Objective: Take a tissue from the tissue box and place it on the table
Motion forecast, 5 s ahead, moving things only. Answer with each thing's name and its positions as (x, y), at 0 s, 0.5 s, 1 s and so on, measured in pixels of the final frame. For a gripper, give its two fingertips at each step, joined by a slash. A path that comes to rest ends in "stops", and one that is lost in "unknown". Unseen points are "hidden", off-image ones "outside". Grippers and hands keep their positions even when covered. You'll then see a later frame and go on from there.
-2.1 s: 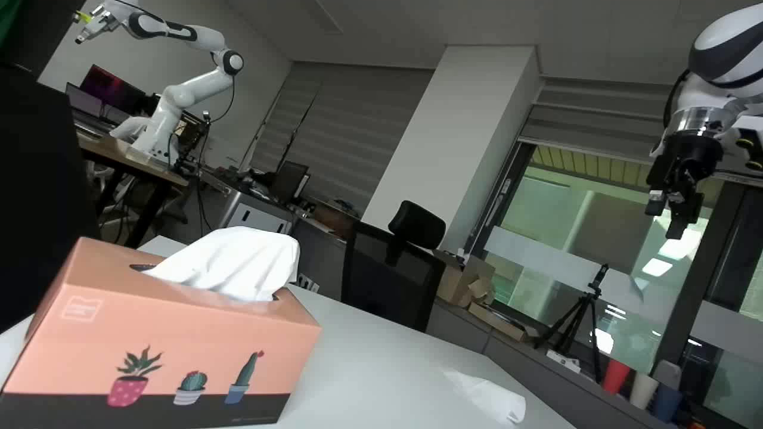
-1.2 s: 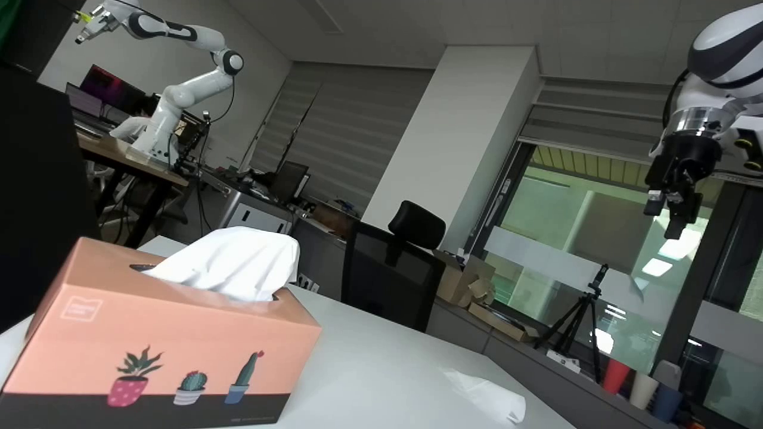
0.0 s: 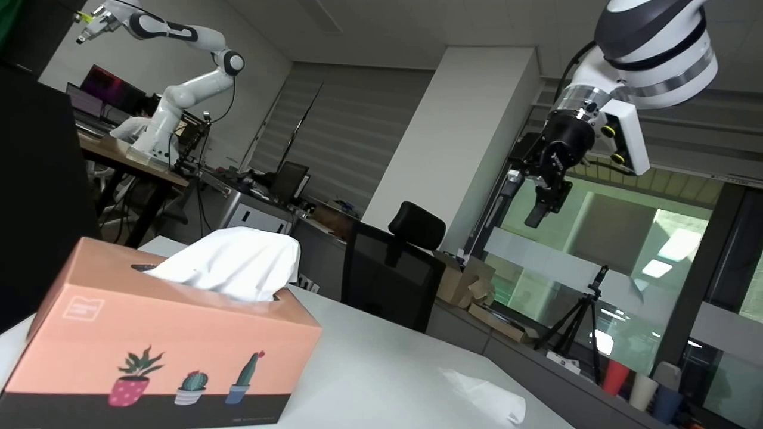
gripper: (529, 224)/(507, 198) (529, 225)/(508, 199) (519, 227)/(497, 201) (424, 249)/(403, 222) (355, 250)/(346, 228) (327, 239)/(339, 218) (328, 238)/(346, 215) (327, 248)/(346, 232) (310, 254)/(337, 244) (278, 272)/(309, 266) (256, 288)/(275, 286)

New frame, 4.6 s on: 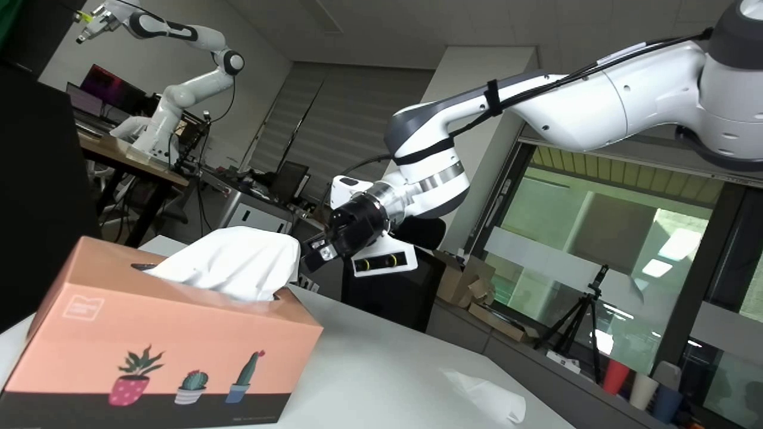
white tissue: (234, 267) (223, 270) (216, 271) (222, 265) (246, 250) (302, 243) (408, 258) (513, 274) (572, 286) (564, 291) (555, 296)
pink cactus tissue box: (162, 341) (149, 347) (139, 352) (141, 348) (145, 339) stops
gripper: (271, 278)/(302, 272) (255, 288)/(272, 287) (259, 287)/(259, 287) (264, 282)/(265, 282) (295, 235)/(295, 235) (361, 215)/(361, 215) (443, 218)/(443, 218) (557, 233)/(558, 232) (589, 240)/(589, 239) (587, 239)/(588, 239) (582, 245)/(582, 244)

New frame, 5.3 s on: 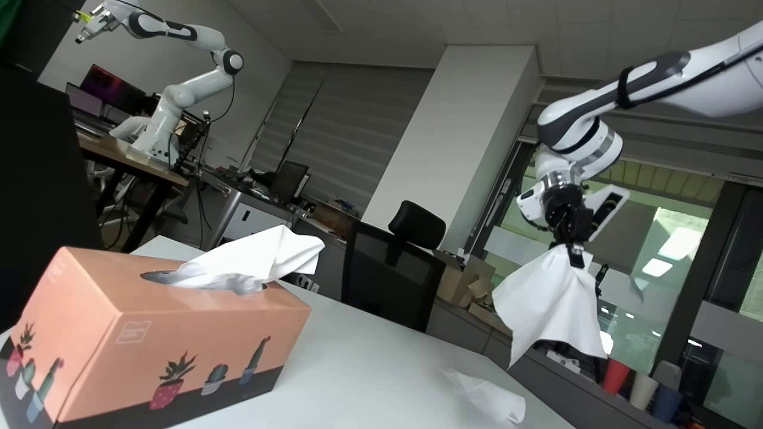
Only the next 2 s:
white tissue: (550, 304) (525, 362) (515, 408) (510, 414) (505, 416)
gripper: (576, 269)/(576, 268) (556, 330)/(556, 329) (544, 394)/(544, 394) (544, 403)/(544, 398) (547, 365)/(545, 360)

